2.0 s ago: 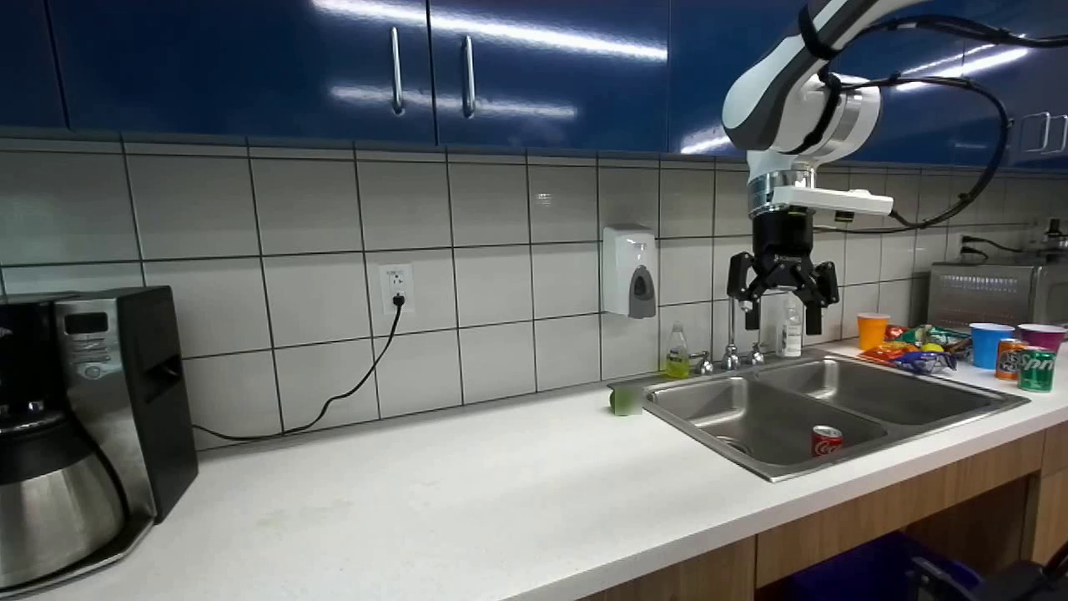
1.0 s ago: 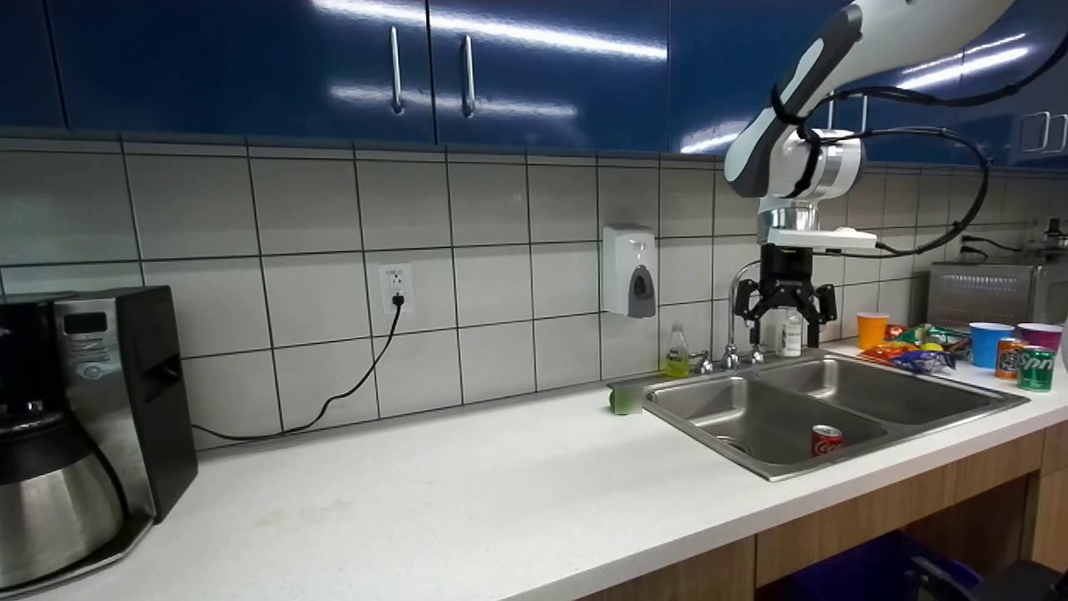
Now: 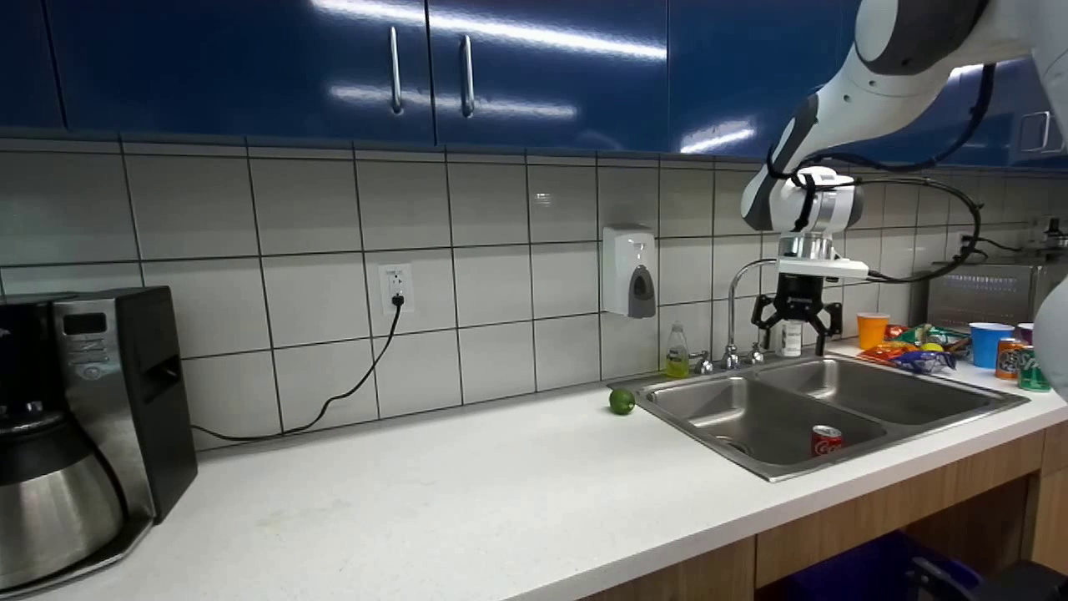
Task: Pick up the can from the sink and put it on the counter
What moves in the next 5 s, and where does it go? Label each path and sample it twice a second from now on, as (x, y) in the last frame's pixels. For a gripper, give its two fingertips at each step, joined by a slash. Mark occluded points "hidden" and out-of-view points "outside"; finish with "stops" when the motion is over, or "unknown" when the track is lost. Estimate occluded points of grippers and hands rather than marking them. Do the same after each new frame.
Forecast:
gripper: (817, 355)/(769, 350) (831, 366)/(784, 362) (840, 381)/(793, 377) (842, 397)/(796, 394) (844, 409)/(799, 406) (849, 419)/(804, 416) (853, 428)/(807, 426) (854, 435)/(809, 432) (855, 442)/(809, 439) stops

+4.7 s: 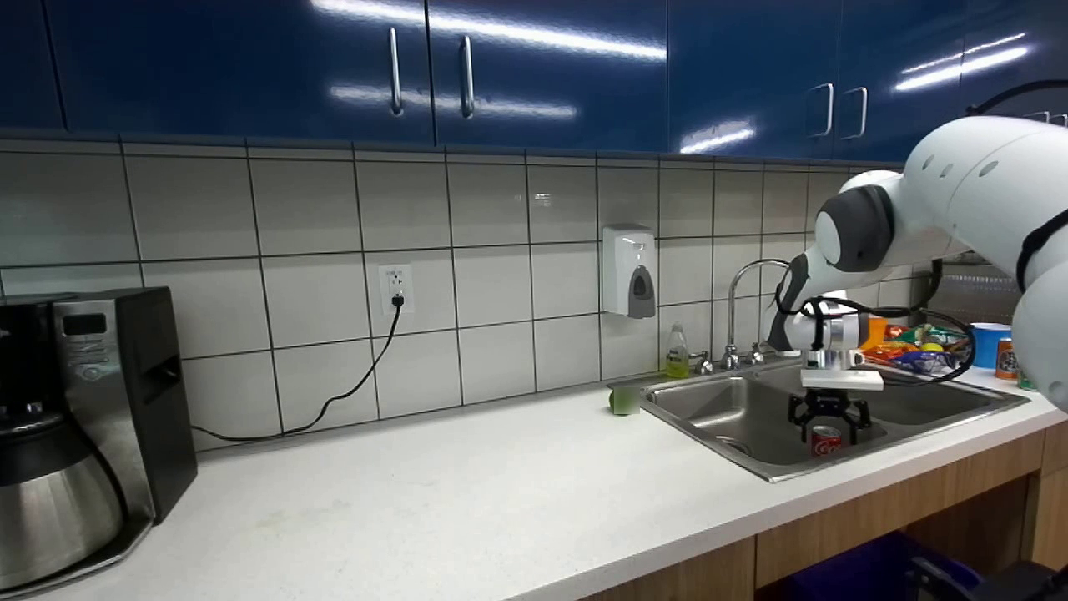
red Coca-Cola can: (824, 452) (824, 452) (824, 452) (820, 438) (815, 421) (807, 400) (792, 388) (772, 387) (756, 392) (742, 395) (728, 402)
gripper: (852, 444)/(807, 442) (849, 445)/(807, 443) (842, 446)/(812, 445) (839, 443)/(810, 441) (831, 419)/(802, 418) (823, 393)/(794, 392) (812, 377)/(784, 376) (789, 380)/(761, 380) (771, 384)/(743, 383) (758, 388)/(729, 388) (742, 392)/(714, 394)

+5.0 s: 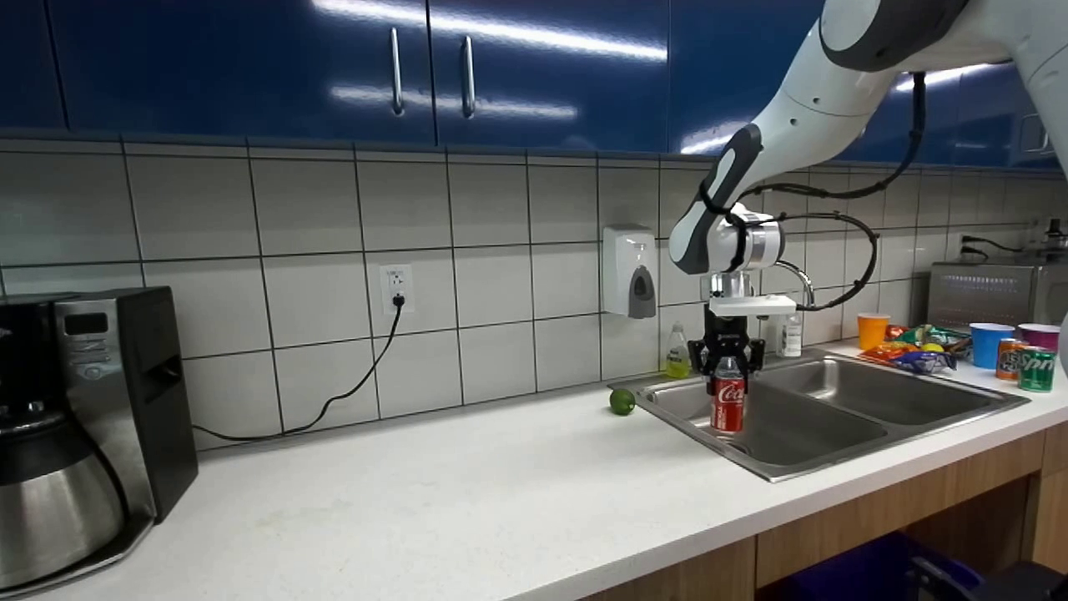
red Coca-Cola can: (728, 402) (718, 409) (718, 417) (718, 426) (719, 434) (723, 438) stops
gripper: (742, 392)/(714, 394) (732, 399)/(704, 402) (732, 406)/(703, 409) (731, 416)/(703, 420) (734, 424)/(705, 427) (736, 425)/(708, 429) (737, 426)/(709, 431) (739, 430)/(711, 435) (742, 427)/(710, 434) (749, 422)/(708, 430) (745, 406)/(704, 413)

